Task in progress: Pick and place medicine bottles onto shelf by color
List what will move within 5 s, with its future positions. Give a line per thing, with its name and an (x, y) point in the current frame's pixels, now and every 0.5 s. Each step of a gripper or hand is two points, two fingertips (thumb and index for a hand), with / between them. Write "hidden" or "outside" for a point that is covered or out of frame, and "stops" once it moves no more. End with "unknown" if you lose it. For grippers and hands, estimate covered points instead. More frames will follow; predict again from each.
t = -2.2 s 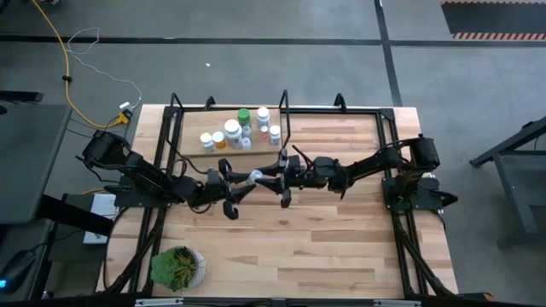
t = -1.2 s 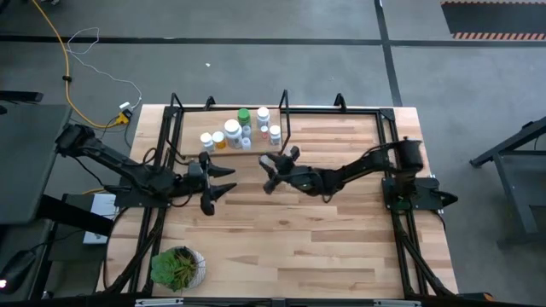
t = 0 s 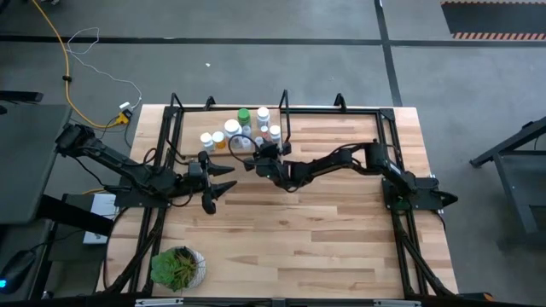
robot's left gripper: (235, 169)/(237, 181) (235, 169)/(237, 181) (235, 169)/(237, 181) (235, 169)/(237, 181) (235, 169)/(237, 181) (235, 169)/(237, 181) (234, 169)/(236, 181) (228, 174)/(229, 187) (229, 171)/(230, 183) (226, 159)/(226, 160) (217, 165)/(217, 166)
robot's right gripper: (256, 143)/(261, 140) (257, 141)/(263, 139) (257, 140)/(263, 138) (255, 141)/(265, 137) (253, 144)/(265, 138) (251, 152)/(262, 145) (244, 183)/(250, 170) (272, 193)/(276, 180) (294, 187)/(296, 174) stops

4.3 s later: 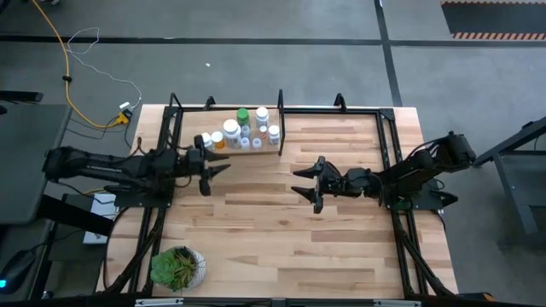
robot's left gripper: (230, 158)/(232, 166) (219, 161)/(219, 161) (218, 171)/(218, 171) (218, 168)/(218, 168) (218, 167)/(218, 167) (217, 167)/(217, 168) (216, 169)/(216, 170) (213, 167)/(213, 167) (214, 168)/(214, 168) stops
robot's right gripper: (291, 187)/(292, 174) (291, 187)/(292, 174) (291, 188)/(292, 174) (312, 167)/(313, 164) (335, 169)/(335, 169) (343, 171)/(343, 171) (343, 177)/(343, 177) (341, 182)/(341, 182) (339, 177)/(339, 177) (339, 174)/(339, 174) (343, 170)/(343, 170)

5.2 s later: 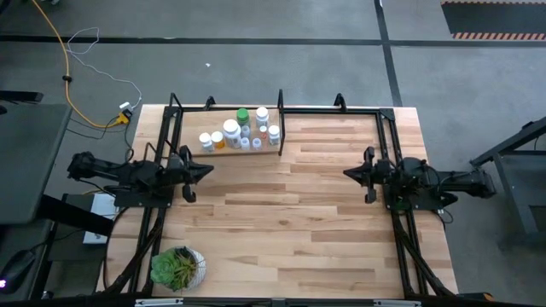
robot's left gripper: (214, 168)/(214, 168) (213, 169)/(213, 169) (213, 168)/(213, 169) (213, 168)/(213, 169) (213, 178)/(213, 178) (213, 189)/(213, 189) stops

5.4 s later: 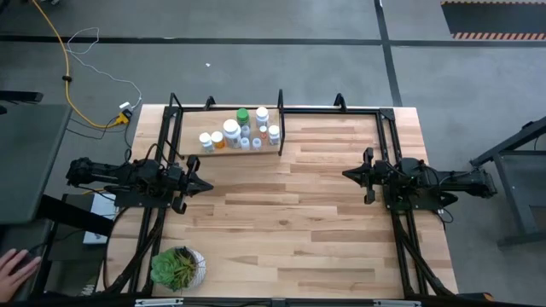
human hand: (0, 262)/(14, 251) (0, 264)/(16, 253) (0, 265)/(13, 254) (0, 266)/(9, 254) (0, 267)/(4, 255) stops

